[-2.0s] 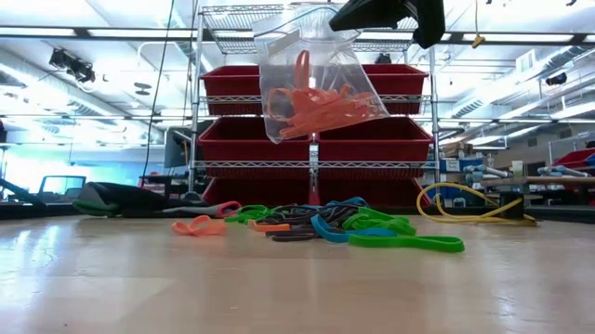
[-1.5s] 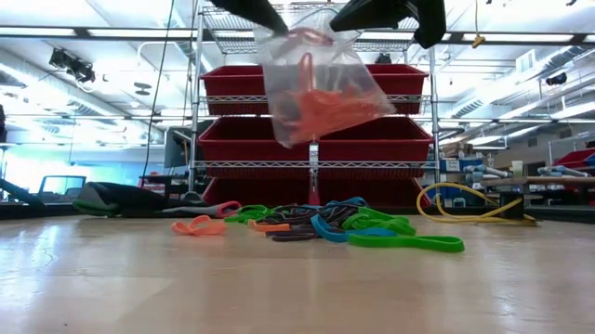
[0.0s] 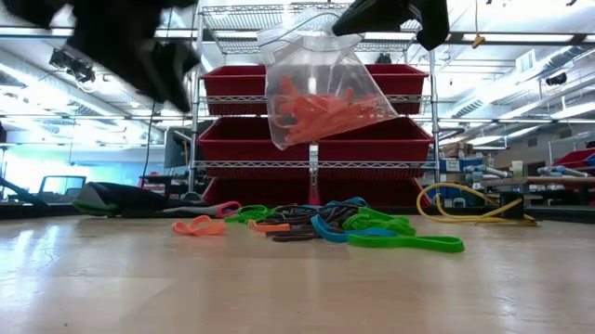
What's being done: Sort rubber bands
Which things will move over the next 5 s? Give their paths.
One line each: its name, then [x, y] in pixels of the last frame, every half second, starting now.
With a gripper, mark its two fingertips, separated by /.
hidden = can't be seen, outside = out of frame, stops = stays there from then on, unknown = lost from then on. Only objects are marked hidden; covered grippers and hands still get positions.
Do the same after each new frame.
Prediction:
orange rubber band: [199, 226] [199, 226] [214, 223] [245, 153] [276, 83] [301, 34] [307, 63] [313, 92] [316, 106] stops
robot's left gripper: [188, 113]/[163, 105] [175, 222]/[151, 223] [197, 244]/[194, 245] [189, 165]/[189, 165] outside [301, 41]/[301, 41] [304, 16]/[303, 8] [251, 32]/[247, 23] [237, 149]/[230, 143] [243, 214]/[236, 212] [255, 227]/[250, 227]

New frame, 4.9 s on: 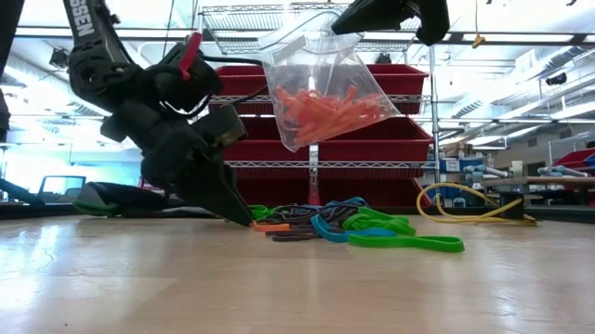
orange rubber band: [270, 225] [253, 212] [242, 179] [256, 69] [278, 4] [299, 18] [306, 49] [324, 75] [335, 91] stops
robot's left gripper: [255, 227]/[250, 226] [249, 228]/[248, 228] [212, 159]/[212, 159] [232, 57]/[232, 57] outside [290, 11]/[290, 11] [292, 21]/[292, 21] [295, 18]/[295, 17] [280, 34]/[275, 26] [245, 54]/[241, 41] [237, 113]/[234, 97]

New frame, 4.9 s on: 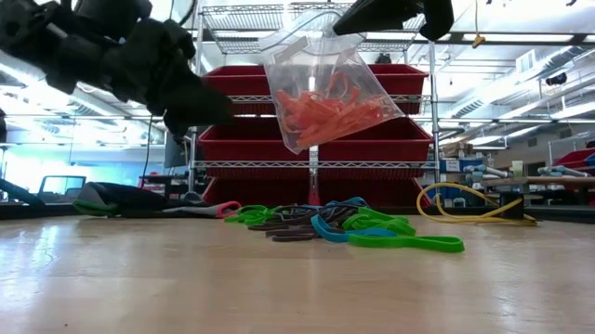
clear zip bag: [324, 85] [323, 83] [322, 81] [321, 78] [321, 77] [320, 77] [320, 77] [309, 93] [291, 104] [260, 77] [259, 60]
orange rubber band: [297, 108] [294, 104] [292, 101] [291, 98] [290, 96] [291, 96] [291, 96] [283, 120] [264, 127] [222, 76] [218, 70]
orange rubber band: [315, 105] [313, 102] [312, 99] [310, 96] [310, 95] [310, 95] [311, 95] [301, 117] [280, 125] [238, 82] [235, 74]
orange rubber band: [338, 89] [337, 87] [337, 84] [337, 81] [337, 80] [337, 80] [337, 80] [329, 108] [311, 127] [279, 98] [277, 85]
robot's left gripper: [235, 118]/[232, 103] [245, 90]/[239, 69] [249, 71]/[242, 46] [269, 58]/[266, 31] [270, 45]/[267, 22] [282, 33]/[280, 17] [281, 28]/[281, 21] [281, 25]/[281, 24] [269, 57]/[269, 57] outside outside
robot's right gripper: [334, 32]/[334, 32] [337, 28]/[337, 28] [334, 23]/[334, 23] [334, 22]/[334, 22] [334, 22]/[334, 22] [334, 22]/[334, 22] [334, 22]/[334, 22] [338, 32]/[338, 32] [356, 71]/[355, 72] [348, 55]/[347, 59] [325, 59]/[321, 67]

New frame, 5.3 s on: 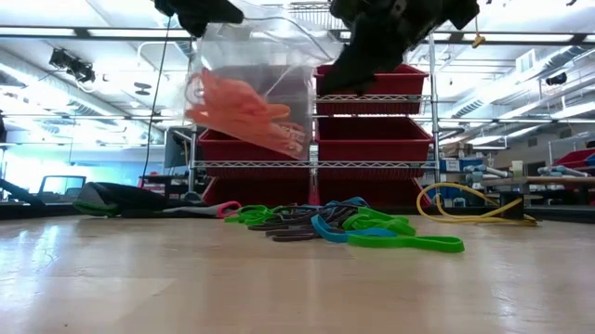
clear zip bag: [260, 82] [255, 82] [254, 85] [254, 96] [265, 98] [270, 99] [272, 99] [269, 101] [269, 105] stops
orange rubber band: [217, 95] [218, 100] [212, 102] [208, 113] [219, 114] [223, 115] [223, 113] [220, 115] [221, 120] [224, 123] [227, 122]
orange rubber band: [232, 98] [232, 104] [229, 104] [224, 118] [234, 120] [238, 123] [238, 121] [235, 123] [236, 127] [239, 129] [242, 129]
orange rubber band: [270, 111] [264, 115] [265, 114] [259, 135] [271, 140] [274, 146] [276, 143] [274, 146] [277, 151] [281, 154] [285, 153]
robot's left gripper: [242, 16]/[242, 16] [241, 19]/[241, 19] [237, 26]/[237, 26] [234, 32]/[234, 32] [244, 28]/[244, 28] [258, 33]/[258, 33] [259, 29]/[259, 29] [256, 34]/[256, 34] [254, 35]/[254, 35] [248, 42]/[241, 33] [248, 37]/[247, 35]
robot's right gripper: [320, 84]/[318, 89] [315, 47]/[313, 53] [318, 63]/[318, 63] [351, 84]/[351, 85] outside [252, 36]/[253, 44] [256, 46]/[257, 53] [256, 49]/[256, 52] [257, 52]/[257, 52] [262, 58]/[262, 58] [261, 57]/[261, 57]

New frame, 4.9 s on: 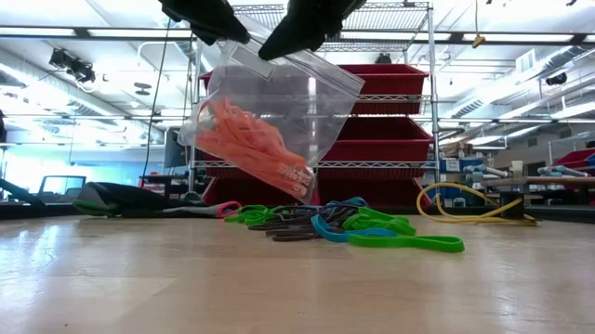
clear zip bag: [271, 108] [272, 103] [272, 103] [266, 113] [264, 117] [261, 120] [271, 128] [339, 111] [403, 109] [451, 130] [422, 191]
orange rubber band: [226, 123] [229, 118] [224, 120] [216, 130] [216, 132] [216, 135] [231, 140] [303, 129] [378, 127] [423, 152] [402, 196]
orange rubber band: [241, 130] [245, 124] [239, 127] [231, 138] [231, 141] [230, 143] [243, 149] [315, 135] [392, 129] [437, 154] [416, 196]
orange rubber band: [284, 155] [289, 147] [279, 151] [271, 164] [270, 166] [265, 167] [267, 170] [337, 155] [419, 136] [464, 163] [440, 198]
robot's left gripper: [249, 38]/[245, 34] [248, 40]/[248, 39] [249, 39]/[249, 39] [246, 42]/[246, 42] [243, 47]/[243, 47] [246, 55]/[246, 55] [255, 62]/[255, 62] [312, 58]/[312, 58] [377, 68]/[377, 68] [416, 88]/[416, 88] [386, 137]/[392, 135]
robot's right gripper: [261, 57]/[261, 57] [259, 56]/[259, 56] [255, 46]/[255, 48] [283, 74]/[282, 74] [347, 113]/[347, 113] [406, 129]/[406, 129] [437, 138]/[437, 138] [509, 150]/[509, 150] [551, 128]/[551, 128] [583, 112]/[583, 112] [565, 108]/[565, 108]

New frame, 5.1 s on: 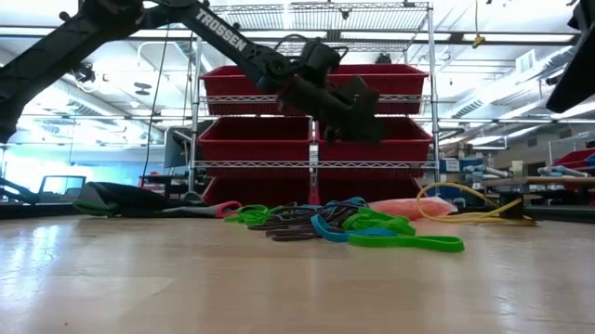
robot's left gripper: [379, 140]/[389, 136] [365, 106]/[369, 101] [290, 49]/[282, 38] [218, 47]/[211, 33] [203, 82]/[194, 61] [205, 90]/[197, 69] [217, 90]/[208, 67] [218, 93]/[209, 71] [220, 90]/[211, 68] stops
robot's right gripper: [558, 108]/[558, 108] [548, 104]/[548, 104] [469, 119]/[469, 119] [389, 173]/[389, 173] [411, 177]/[411, 177] [464, 151]/[463, 151] outside outside outside outside outside

